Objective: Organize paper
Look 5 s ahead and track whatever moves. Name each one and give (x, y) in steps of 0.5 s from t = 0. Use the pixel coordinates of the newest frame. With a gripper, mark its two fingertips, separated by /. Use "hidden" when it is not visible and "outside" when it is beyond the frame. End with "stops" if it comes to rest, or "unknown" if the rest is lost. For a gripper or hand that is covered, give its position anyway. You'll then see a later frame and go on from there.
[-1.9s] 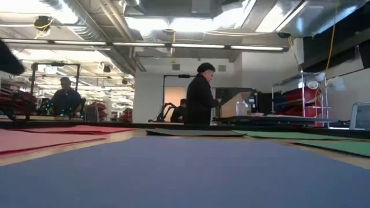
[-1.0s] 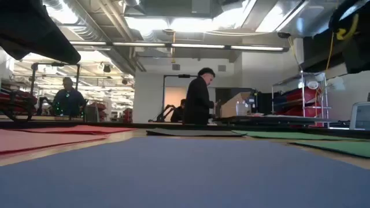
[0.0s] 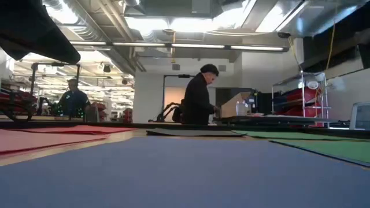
green paper sheet: (334, 150) (334, 150) (336, 149) (342, 137) (335, 123) (307, 113) (280, 102) (278, 109) (295, 126) (291, 132) (295, 134)
left gripper: (80, 56)/(76, 63) (81, 57)/(77, 64) (74, 81)/(70, 88) (73, 85)/(69, 92) stops
right gripper: outside outside outside outside outside outside (264, 112)/(268, 112) (266, 119)/(270, 119) (268, 133)/(272, 133) (262, 136)/(267, 136) (272, 137)/(277, 137)

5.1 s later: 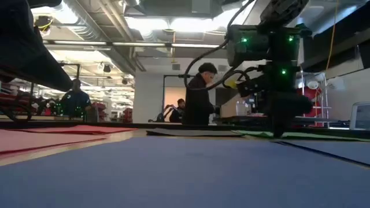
blue paper sheet: (186, 172) (186, 172) (186, 172) (186, 172) (186, 172) (186, 172) (186, 172) (185, 172) (182, 172) (179, 172) (175, 172)
left gripper: (73, 84)/(69, 91) (73, 84)/(69, 91) (73, 85)/(69, 92) (73, 85)/(68, 92) (73, 85)/(68, 92) (73, 85)/(68, 92) (73, 85)/(68, 92) (70, 83)/(65, 90) (64, 79)/(58, 86) (58, 75)/(51, 82) (62, 75)/(54, 82)
right gripper: (275, 138)/(280, 138) (265, 128)/(273, 128) (251, 127)/(263, 127) (261, 133)/(268, 133) (272, 131)/(278, 131) (280, 132)/(286, 132) (282, 135)/(288, 135) (279, 130)/(286, 130) outside outside outside

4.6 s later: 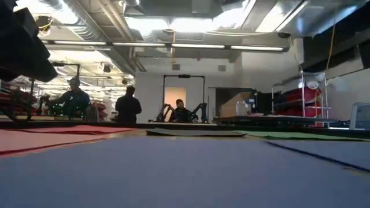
blue paper sheet: (178, 172) (174, 172) (171, 172) (171, 172) (171, 172) (176, 168) (173, 167) (156, 172) stops
blue paper sheet: (334, 151) (331, 153) (328, 154) (330, 153) (333, 151) (323, 119) (307, 73) (284, 73) (247, 74) (267, 91) (326, 118)
left gripper: (57, 74)/(49, 81) (63, 76)/(56, 82) (67, 77)/(60, 84) (65, 77)/(58, 84) (65, 77)/(58, 84) (49, 83)/(42, 90) (24, 90)/(17, 98) outside outside outside outside

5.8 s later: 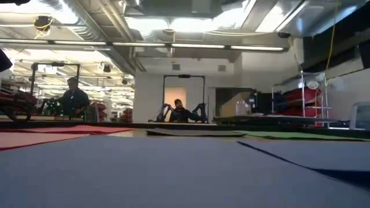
blue paper sheet: (156, 172) (156, 172) (156, 172) (159, 172) (172, 172) (184, 172) (184, 172) (177, 162) (165, 144) (167, 129) (224, 119)
blue paper sheet: (324, 157) (324, 156) (324, 156) (324, 156) (328, 155) (335, 151) (335, 151) (336, 151) (337, 151) (338, 151) hidden
right gripper: outside outside outside (236, 144)/(242, 144) (251, 143)/(259, 143) (268, 122)/(276, 122) (272, 109)/(280, 109) (273, 102)/(281, 102) (272, 92)/(281, 92) (272, 84)/(281, 84) outside

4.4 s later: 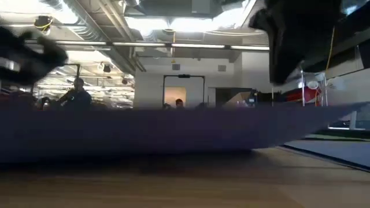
blue paper sheet: (156, 131) (213, 121) (270, 112) (316, 112) (317, 146) (316, 152) (320, 151) (324, 150) (327, 152) stops
right gripper: (272, 84)/(281, 84) outside outside outside outside outside outside outside outside (293, 178)/(302, 175) (267, 153)/(278, 153)

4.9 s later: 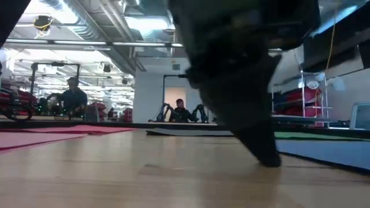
right gripper: (268, 166)/(280, 165) (260, 103)/(270, 107) (256, 65)/(264, 73) outside outside outside outside outside outside outside outside

